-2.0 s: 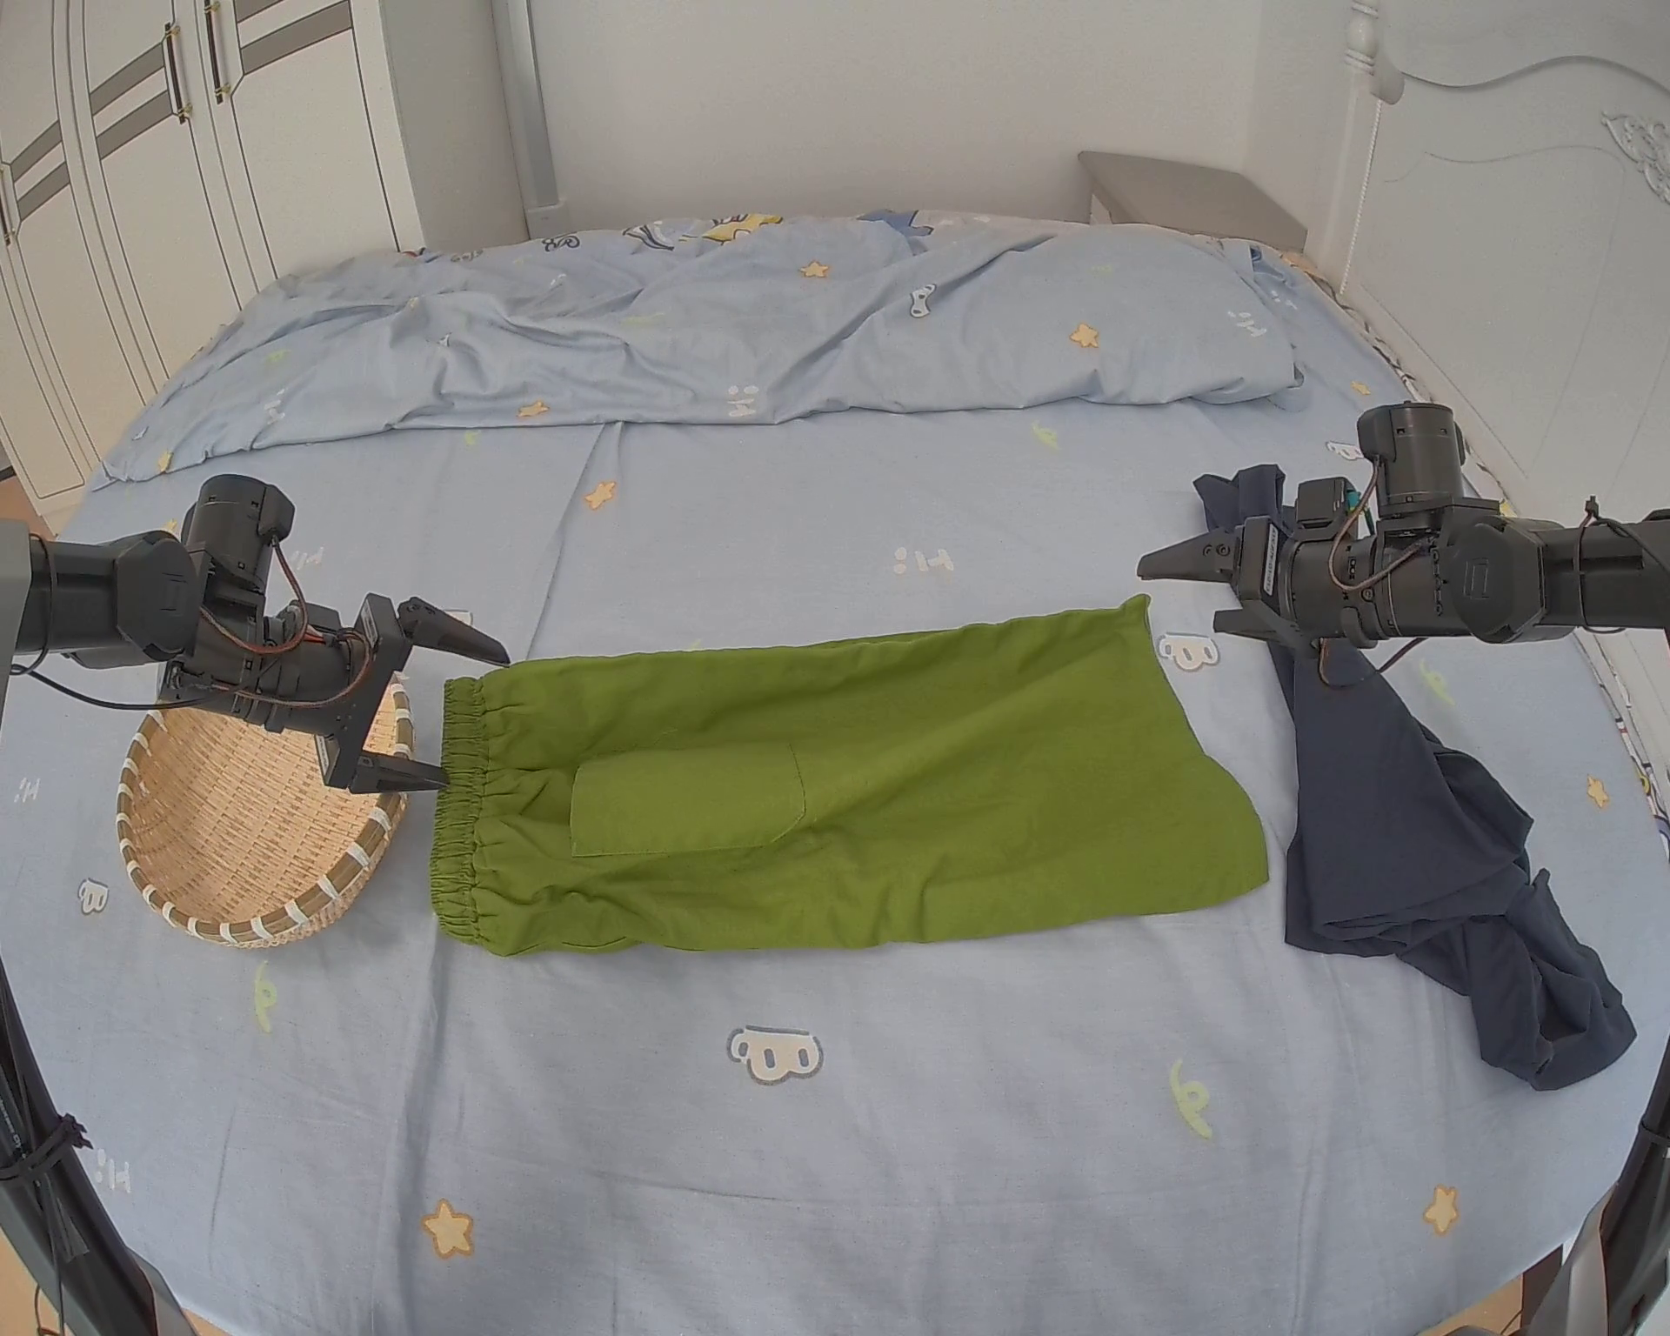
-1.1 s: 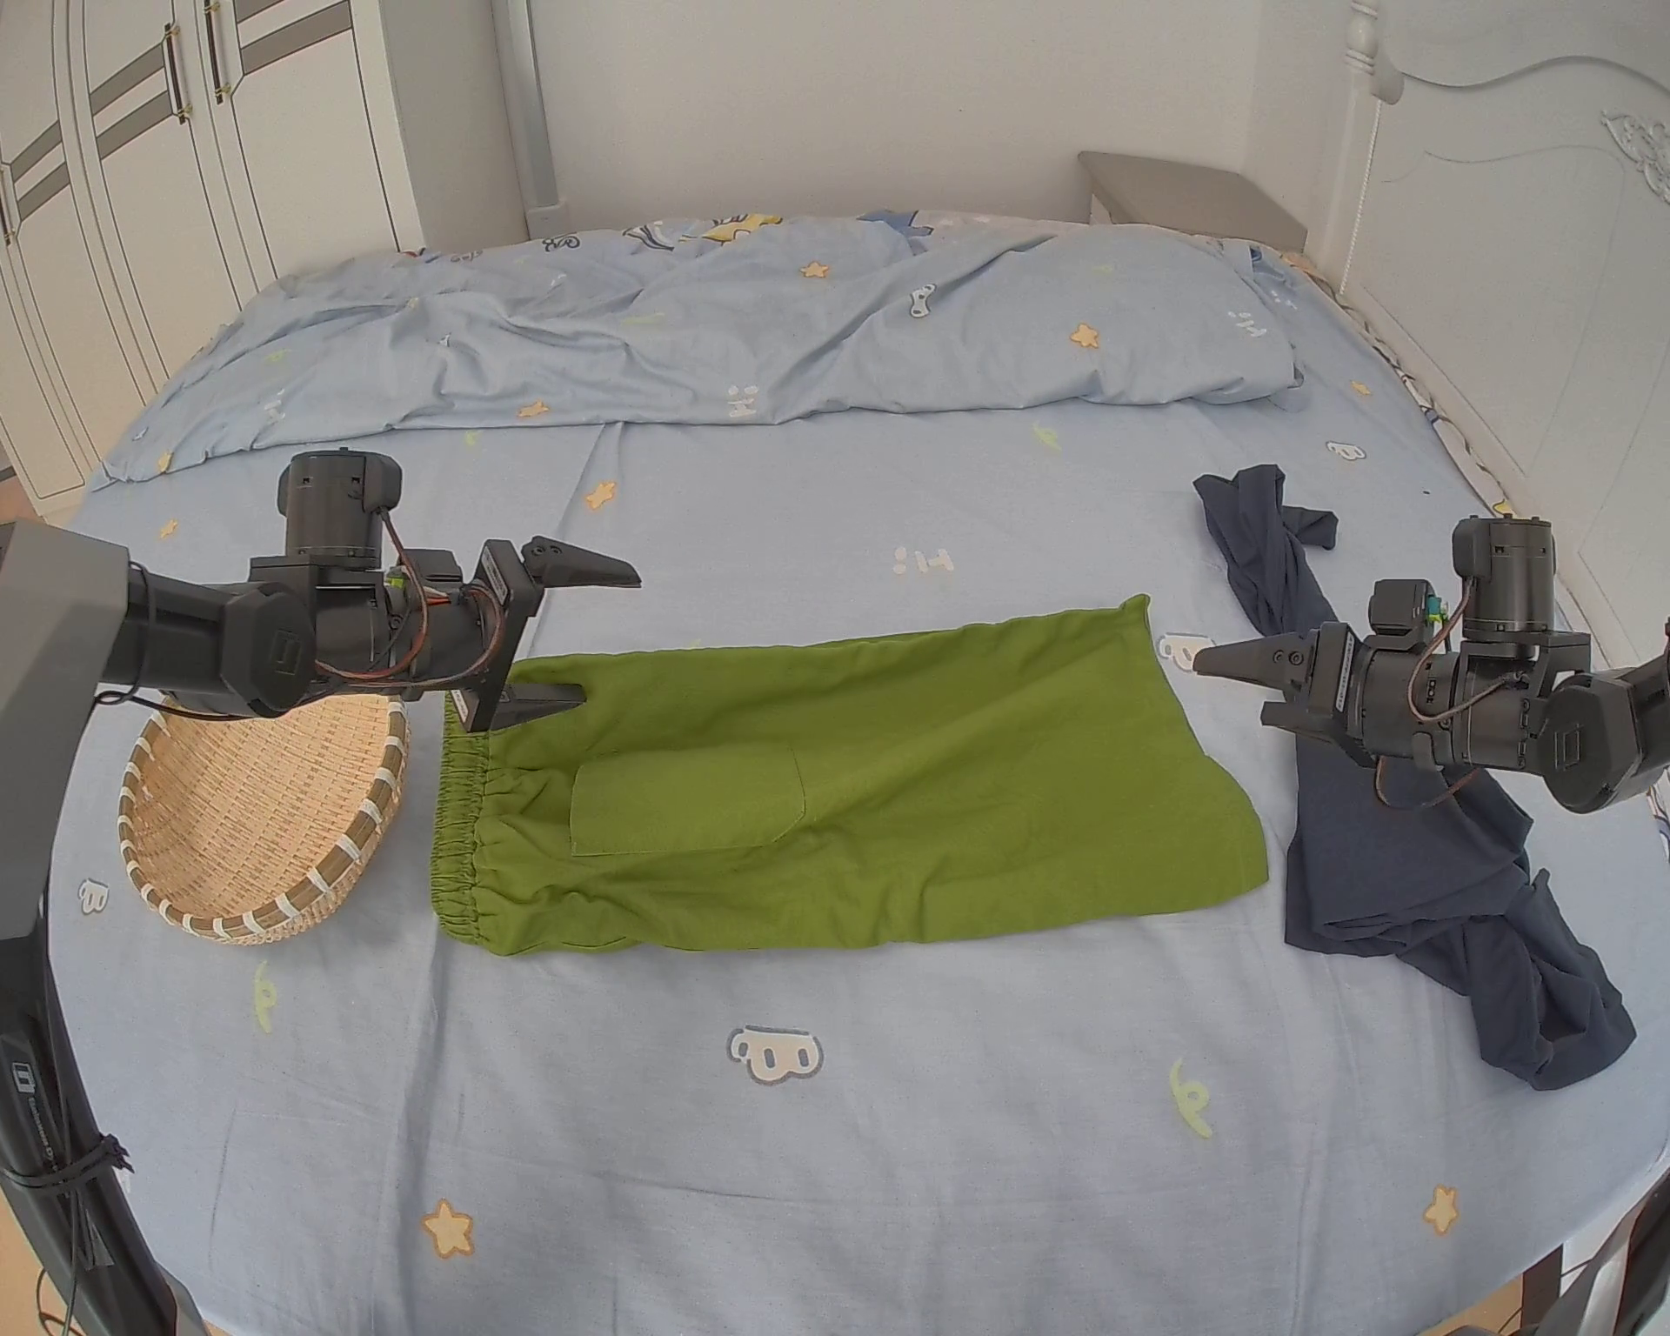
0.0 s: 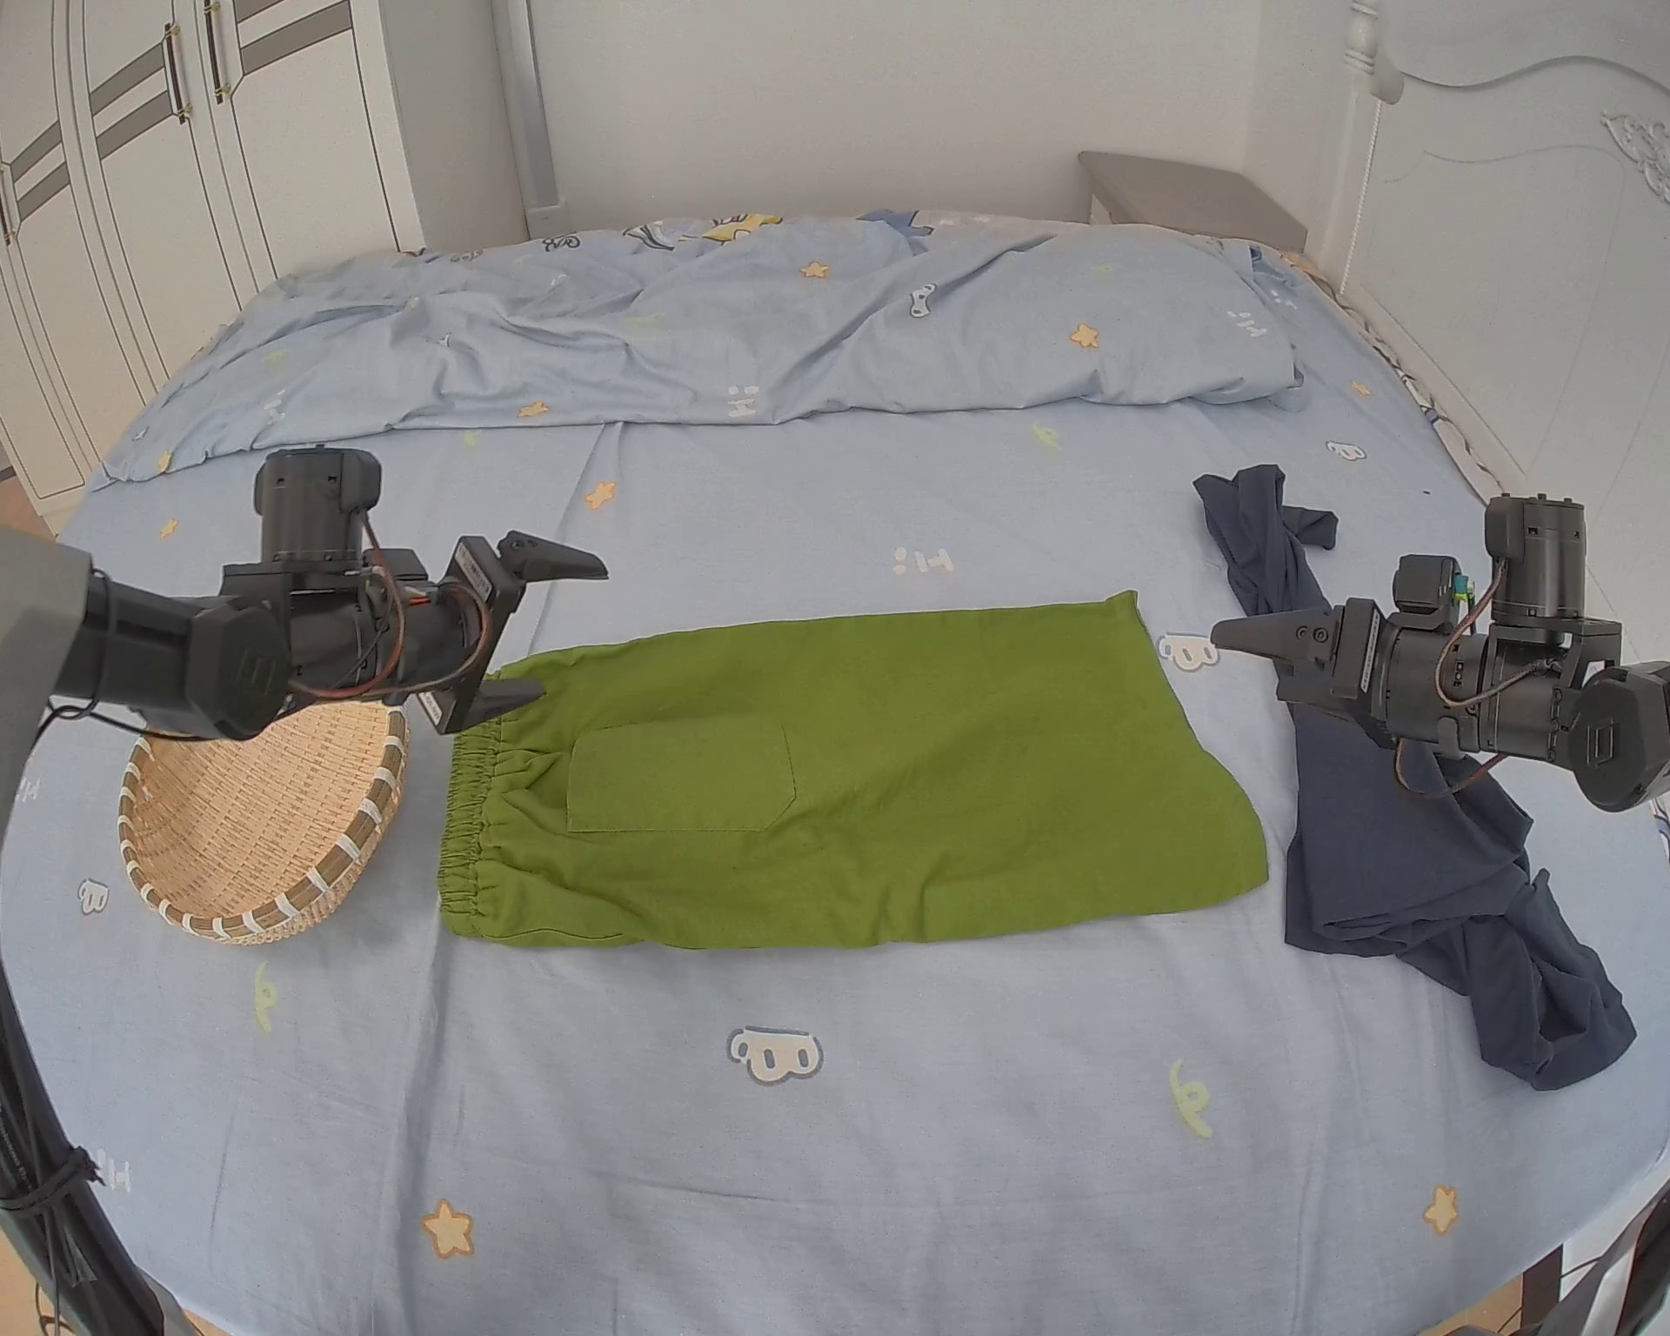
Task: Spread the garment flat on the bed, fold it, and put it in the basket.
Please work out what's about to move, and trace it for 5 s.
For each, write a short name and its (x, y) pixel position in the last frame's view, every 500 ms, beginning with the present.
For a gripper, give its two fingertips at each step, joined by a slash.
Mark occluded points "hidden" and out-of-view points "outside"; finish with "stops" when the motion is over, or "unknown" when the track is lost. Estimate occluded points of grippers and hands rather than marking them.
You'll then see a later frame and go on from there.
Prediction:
green shorts: (853, 778) (853, 778) (853, 778) (853, 778) (853, 778) (853, 777) (850, 776) (848, 775) (851, 797) (858, 851) (866, 905)
robot's left gripper: (536, 680)/(591, 567) (462, 823)/(520, 736) (440, 867)/(500, 802) (450, 859)/(510, 795) (469, 862)/(536, 809) (508, 838)/(525, 820) (499, 813)/(508, 803) (498, 806)/(507, 796) (498, 804)/(507, 794) (498, 809)/(507, 799) (470, 889)/(480, 879)
robot's right gripper: (1208, 641)/(1271, 690) (1209, 636)/(1272, 686) (1198, 649)/(1262, 696) (1192, 655)/(1256, 701) (1190, 657)/(1254, 703) (1186, 658)/(1251, 704) (1177, 715)/(1248, 750) (1160, 785)/(1232, 813) (1151, 815)/(1198, 840) (1196, 799)/(1201, 803) (1249, 870)/(1254, 874)

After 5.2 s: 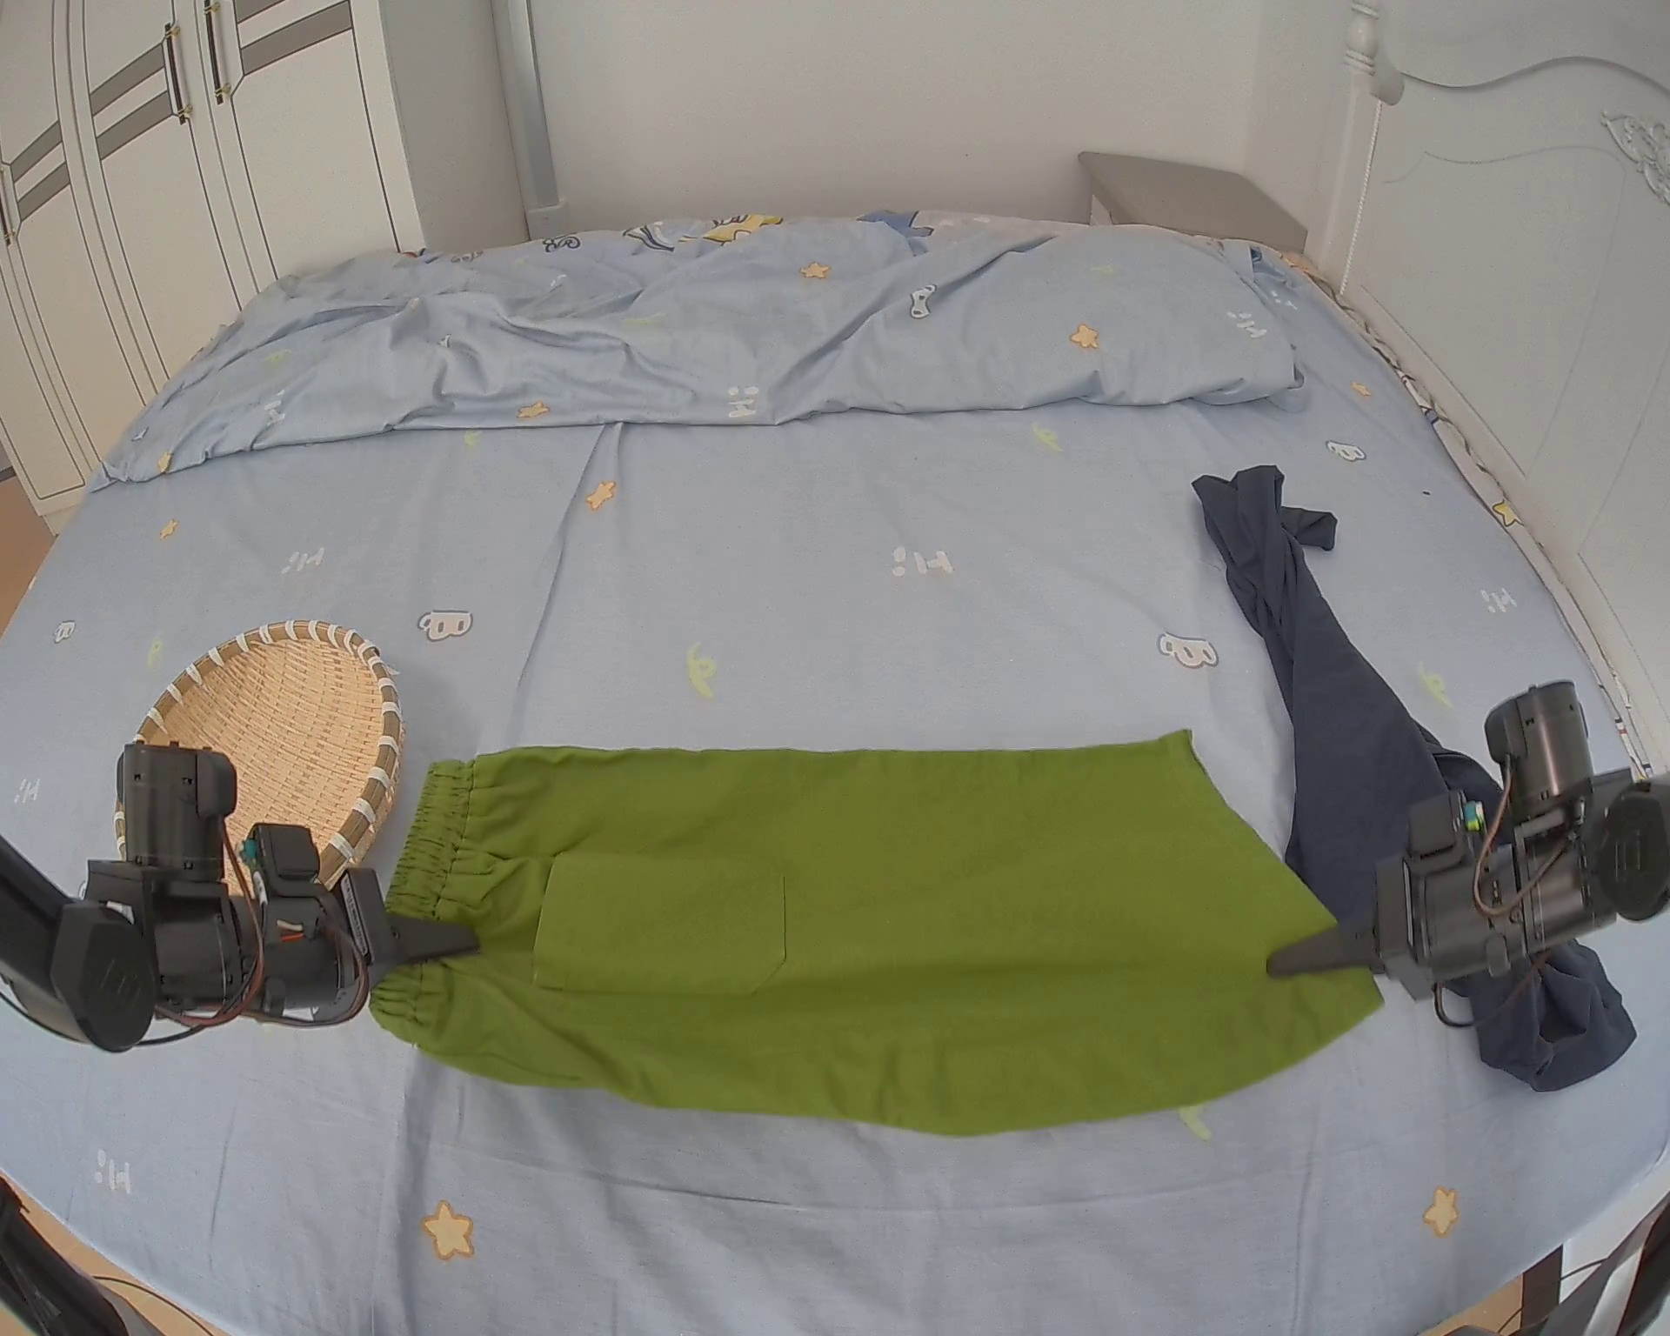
green shorts: (869, 926) (859, 1108) (829, 1151) (784, 1137) (742, 1108) (778, 1093) (865, 1089) (913, 1090) (939, 1114) (937, 1135) (937, 1143)
robot's left gripper: (452, 937)/(462, 928) (428, 1153)/(439, 1150) (422, 1168)/(434, 1165) (328, 1094)/(342, 1093) (280, 994)/(295, 994) (383, 969)/(404, 977) (655, 1009)/(684, 1029) (893, 1099)/(928, 1117) (1024, 1176)/(1055, 1194) (1051, 1127)/(1200, 1194) (1031, 1058)/(1239, 1083)
robot's right gripper: (1268, 964)/(1273, 967) (1282, 1198)/(1287, 1197) (1257, 1220)/(1304, 1212) (1287, 1068)/(1333, 1071) (1300, 913)/(1348, 924) (1303, 885)/(1351, 899) (1300, 888)/(1349, 901) (1291, 897)/(1343, 908) stops

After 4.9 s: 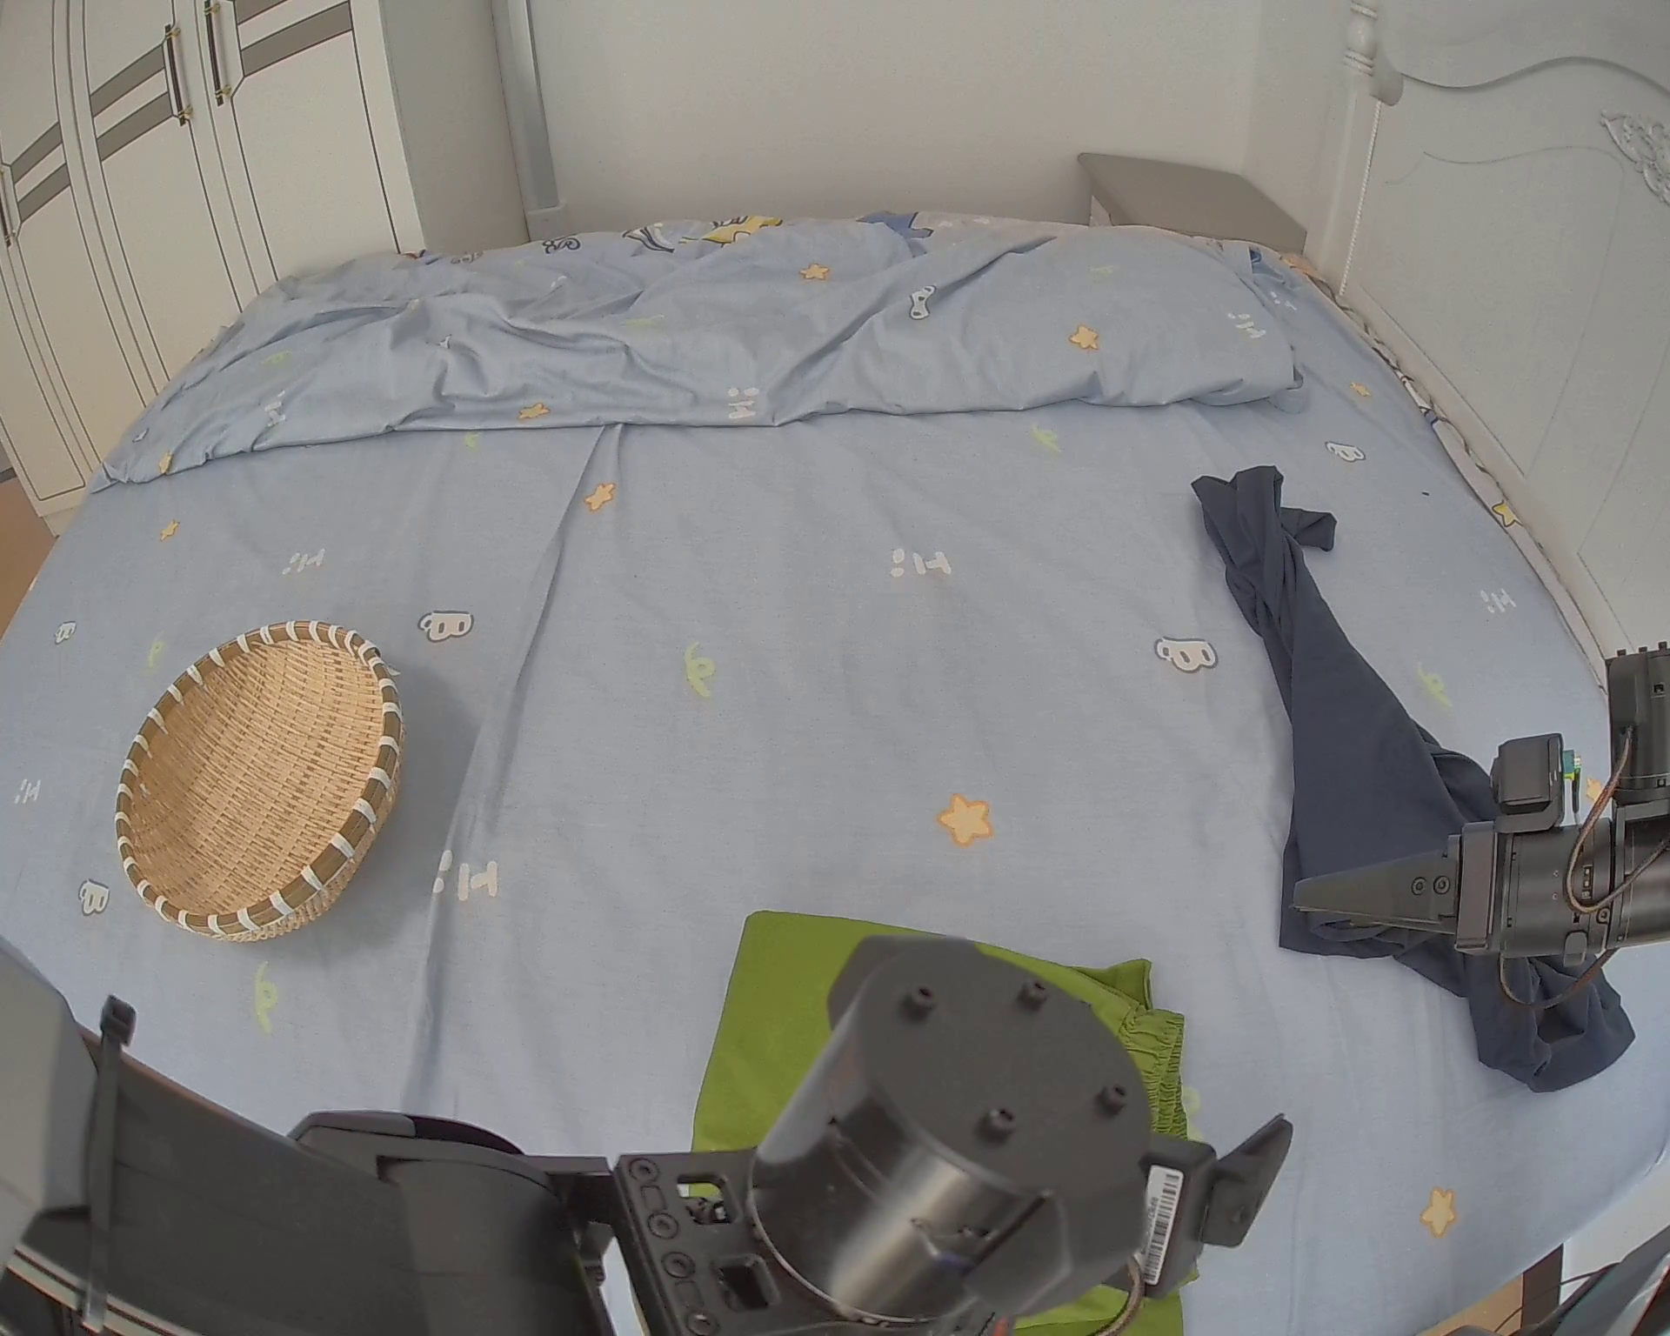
green shorts: (937, 1143) (937, 1143) (937, 1143) (937, 1143) (935, 1141) (932, 1135) (775, 1088) (694, 1015) (694, 1000) (696, 998) (713, 1039)
robot's left gripper: (1067, 1076)/(1276, 1118) (753, 1012)/(889, 987) (639, 1091)/(727, 1078) (739, 1154)/(832, 1167) (807, 1151)/(898, 1161) (825, 1142)/(833, 1140) (673, 1043)/(679, 1037) (620, 946)/(625, 939) (637, 934)/(645, 928) (644, 939)/(651, 934) (705, 1003)/(715, 1004)

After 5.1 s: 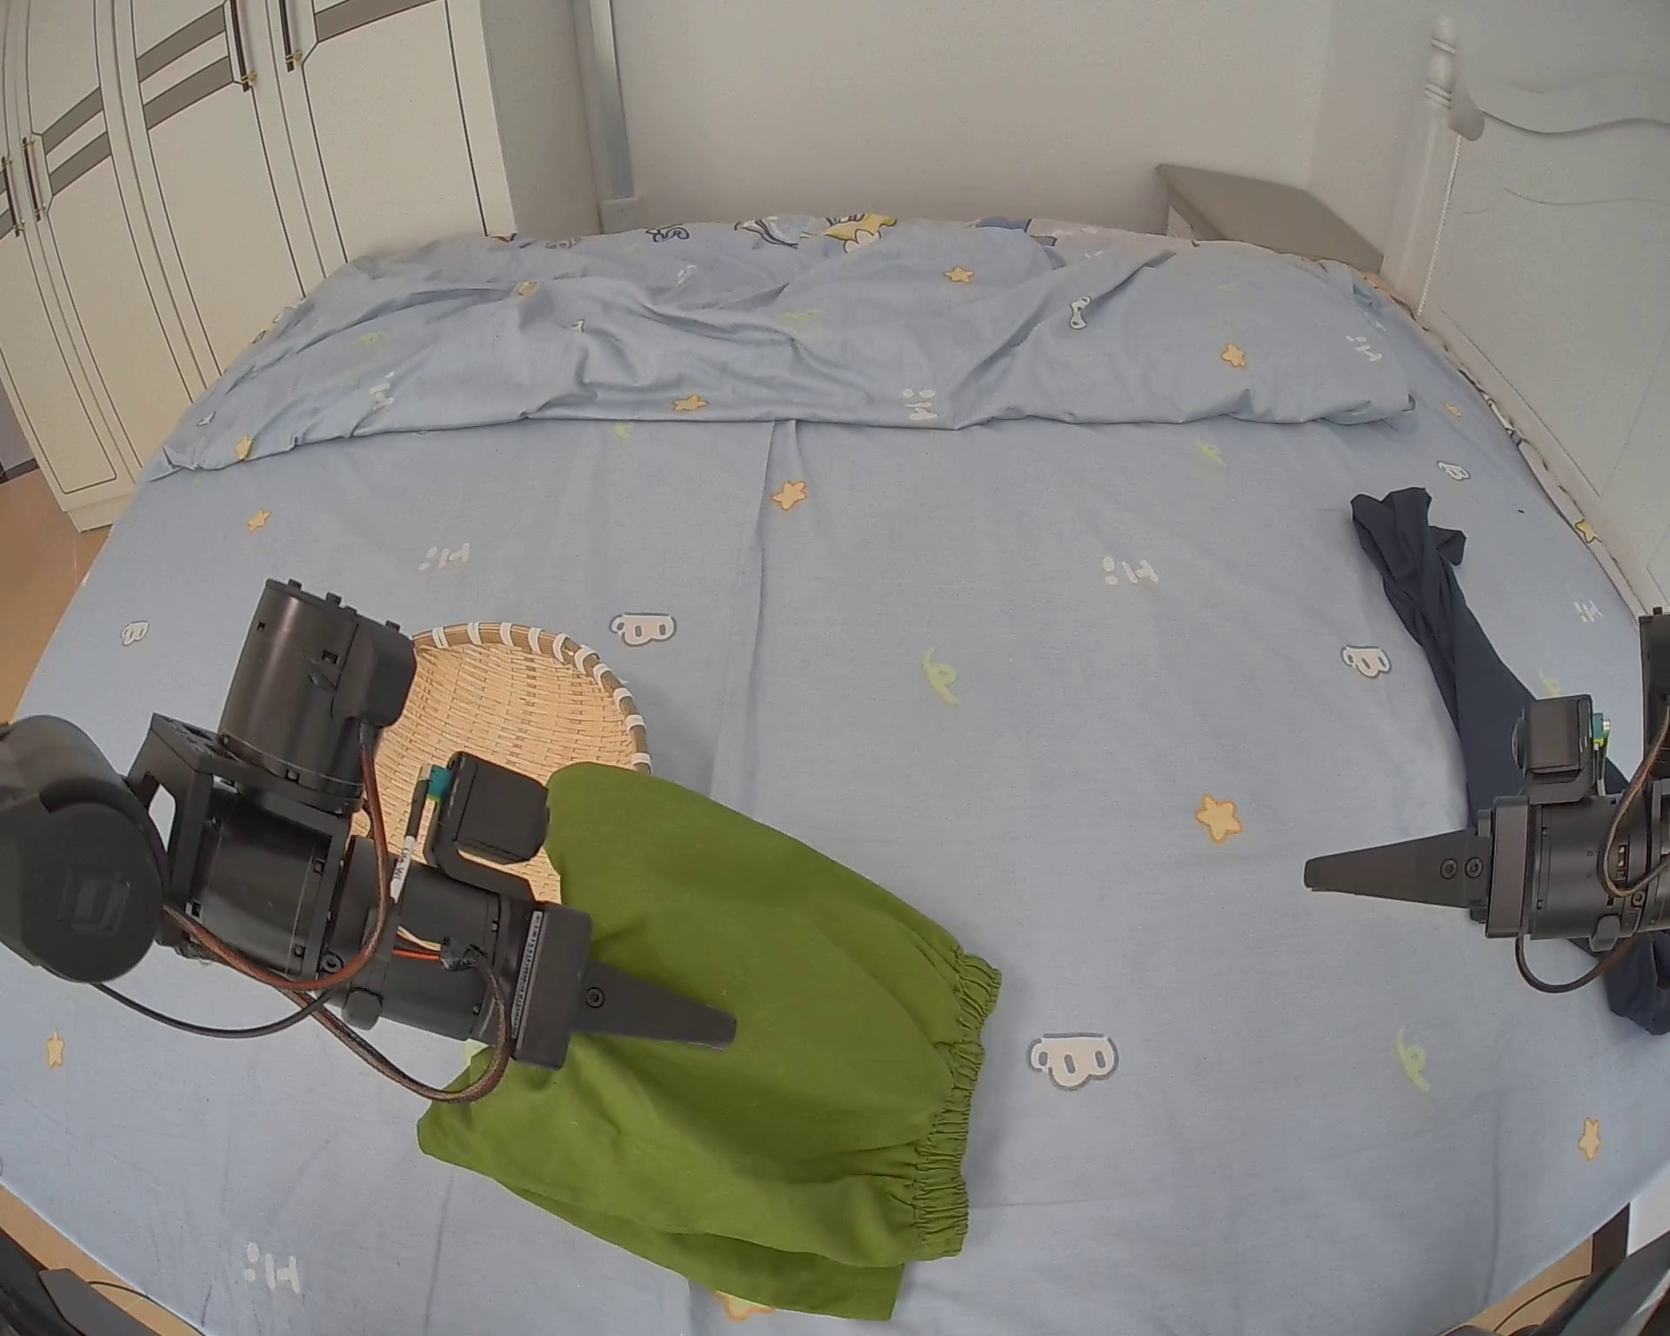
green shorts: (718, 1049) (699, 905) (605, 823) (512, 741) (527, 783) (509, 780) stops
robot's left gripper: (712, 1007)/(722, 1010) (697, 843)/(707, 846) (502, 545)/(509, 545) (425, 620)/(431, 619) (394, 748)/(400, 745) (398, 775)/(405, 771) (372, 799)/(447, 766) (275, 797)/(374, 784) (148, 761)/(255, 769) (36, 1044)/(131, 1127) (69, 1115)/(176, 1191)
robot's right gripper: (1302, 878)/(1346, 879) (1309, 878)/(1350, 875) (1312, 879)/(1352, 876) (1316, 877)/(1355, 872) (1319, 888)/(1354, 878) (1315, 897)/(1349, 884) (1314, 899)/(1348, 885) (1317, 901)/(1350, 885) (1470, 1017)/(1471, 948) (1541, 1254)/(1549, 1137) (1542, 1175)/(1601, 1104)

